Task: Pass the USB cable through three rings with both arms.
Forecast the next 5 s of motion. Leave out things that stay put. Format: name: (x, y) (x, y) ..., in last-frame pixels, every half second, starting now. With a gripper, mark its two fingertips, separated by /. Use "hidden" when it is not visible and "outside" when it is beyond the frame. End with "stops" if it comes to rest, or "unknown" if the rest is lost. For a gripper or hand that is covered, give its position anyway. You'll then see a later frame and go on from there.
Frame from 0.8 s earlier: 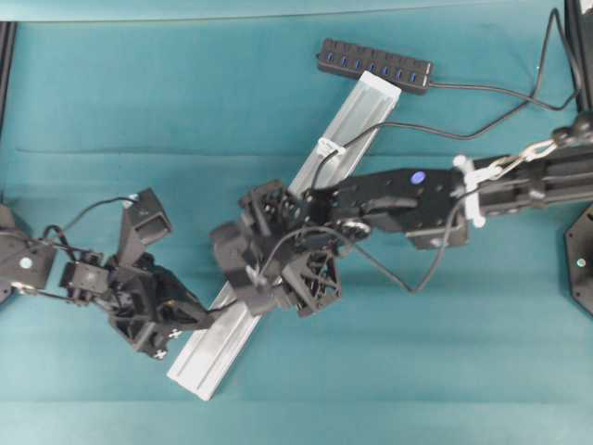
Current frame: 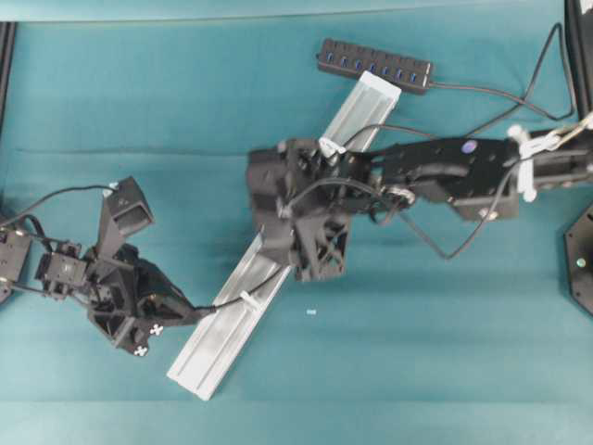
robot's left gripper: (196, 309)/(198, 313) (196, 308)/(197, 312) (195, 306)/(197, 311) (195, 306)/(196, 311) (195, 306)/(197, 311) (195, 306)/(197, 310) (188, 304)/(189, 309) (179, 300)/(180, 306) (174, 279)/(176, 327) (160, 229)/(151, 293) (103, 154)/(99, 223)
robot's right gripper: (260, 255)/(251, 198) (275, 241)/(273, 183) (297, 224)/(301, 168) (299, 221)/(303, 164) (300, 222)/(305, 165) (291, 235)/(300, 181) (280, 247)/(289, 193) (273, 247)/(282, 192) (271, 246)/(282, 191) (277, 233)/(287, 174) (320, 237)/(323, 171)

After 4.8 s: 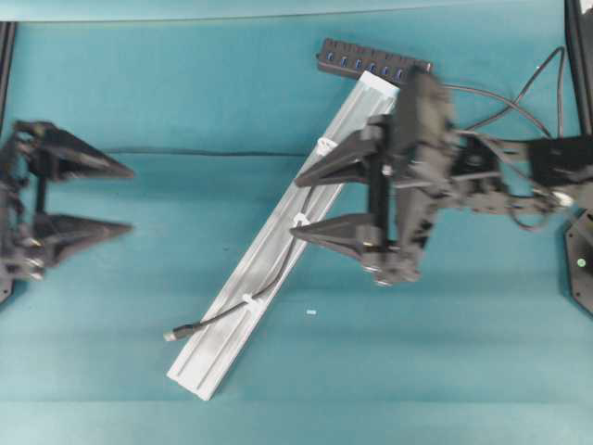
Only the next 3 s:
robot's left gripper: (127, 166)/(123, 232) (89, 148)/(83, 219) (76, 153)/(60, 229) (81, 163)/(64, 240) (83, 165)/(67, 242) (84, 168)/(68, 244) (76, 163)/(59, 240)
robot's right gripper: (296, 238)/(303, 175) (365, 238)/(364, 170) (420, 224)/(416, 156) (456, 217)/(450, 149) (465, 197)/(461, 131) (466, 206)/(461, 139) (466, 216)/(460, 149)

